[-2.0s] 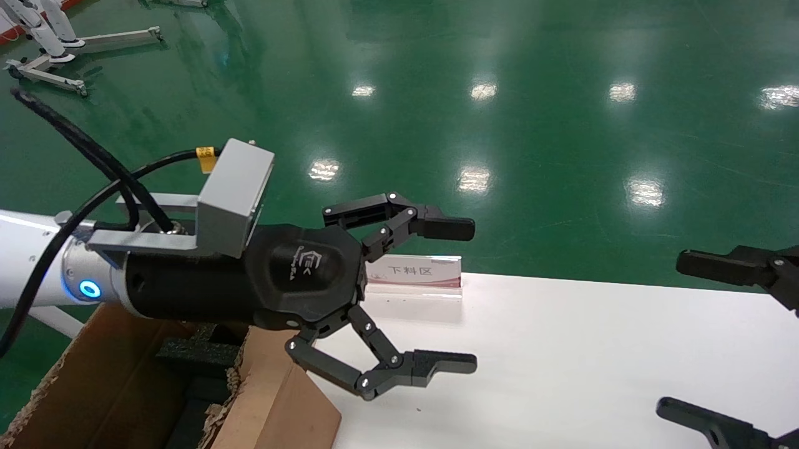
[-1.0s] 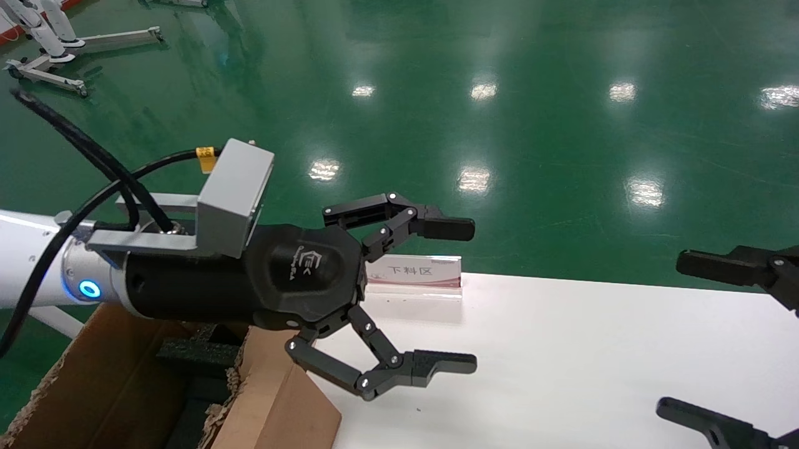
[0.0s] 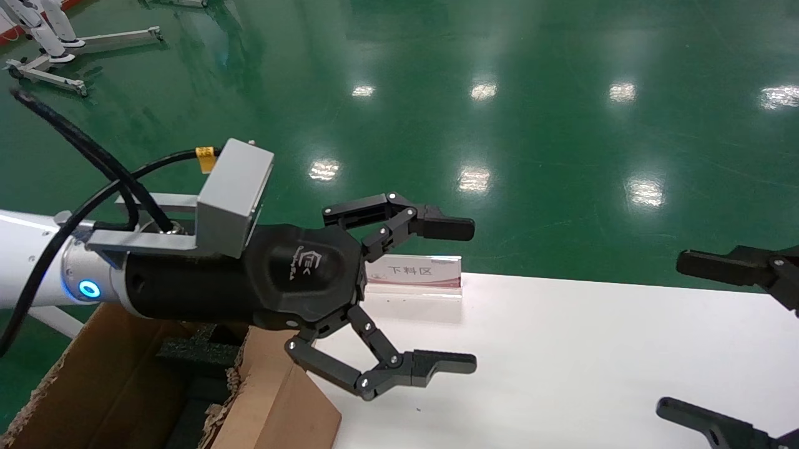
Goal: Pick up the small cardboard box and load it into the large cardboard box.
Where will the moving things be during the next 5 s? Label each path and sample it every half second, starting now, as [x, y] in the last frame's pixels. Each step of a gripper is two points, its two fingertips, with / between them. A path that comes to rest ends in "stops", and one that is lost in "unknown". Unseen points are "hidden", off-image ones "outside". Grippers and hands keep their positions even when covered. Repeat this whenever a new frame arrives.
robot's left gripper: [466, 367]/[469, 254] [455, 377]/[458, 279] [418, 390]/[420, 316] [364, 375]/[356, 315] [315, 374]/[297, 318] [272, 446]/[248, 387] outside/[213, 418] outside/[211, 434] outside/[227, 421] outside/[241, 406] outside/[244, 405]

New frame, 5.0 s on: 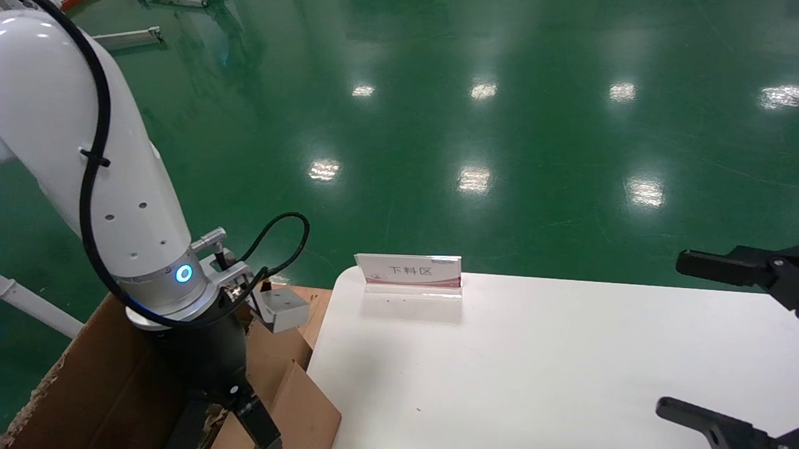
small cardboard box: [266, 432] [267, 440] [274, 435] [278, 330] [250, 206] [162, 199] [67, 300] [45, 388] [56, 416] [74, 406] [83, 392]
robot's left gripper: outside/[244, 405] [269, 448]/[248, 412] [272, 425]/[261, 406] [282, 311]/[272, 298] [249, 207]/[238, 196] [158, 203]/[143, 189] [47, 309]/[28, 297] [12, 396]/outside [26, 430]/[9, 423] [61, 407]/[46, 401] [79, 379]/[65, 375]
robot's right gripper: [666, 409]/[680, 259] [661, 401]/[674, 262] [647, 374]/[658, 277] [638, 338]/[643, 302] [638, 322]/[639, 315] [638, 322]/[639, 315] [638, 334]/[641, 305] [645, 368]/[655, 280] [660, 399]/[673, 263] [665, 408]/[679, 259] [666, 409]/[680, 259]

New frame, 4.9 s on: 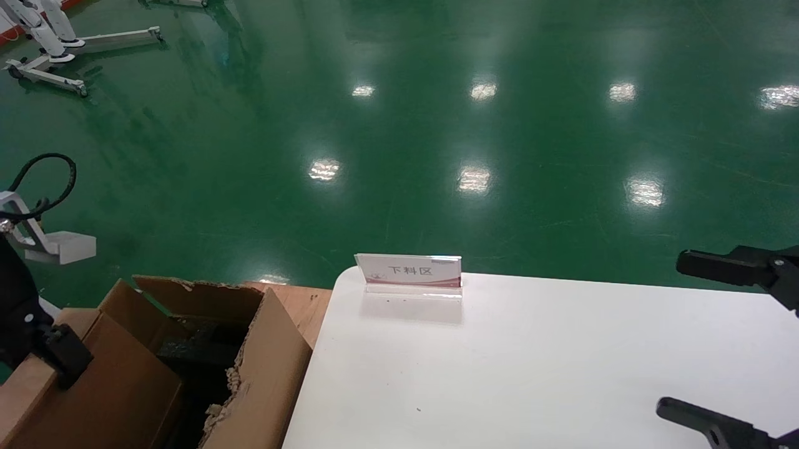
small cardboard box: [84, 393] [82, 387] [78, 384] [79, 380] [82, 385] [82, 402] [84, 417] [104, 428] [133, 434] [149, 437] [149, 437]
robot's left gripper: [77, 383]/[63, 378] [81, 374]/[66, 369] [72, 374]/[57, 369] [76, 367]/[62, 362] [83, 371]/[70, 366] [82, 387]/[70, 382] [79, 400]/[67, 395] [80, 404]/[65, 397] [94, 400]/[65, 388] [152, 353]/[118, 332] [200, 318]/[181, 290]

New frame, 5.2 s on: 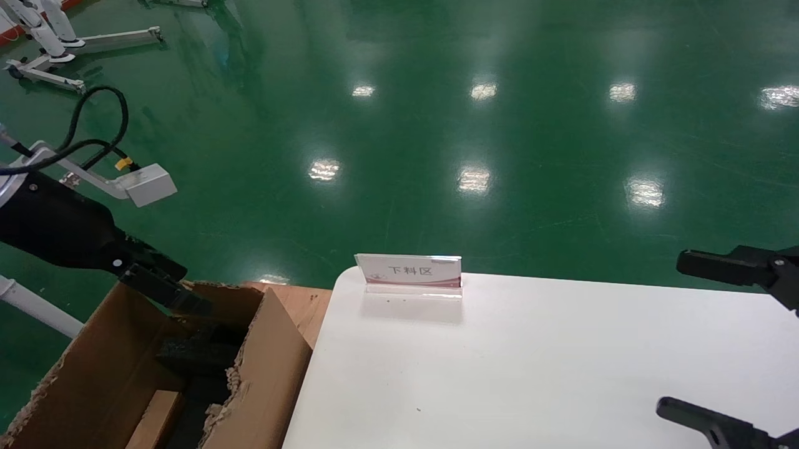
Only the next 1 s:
robot's left gripper: [210, 313]/[194, 283] [243, 321]/[230, 289] [286, 336]/[277, 301]

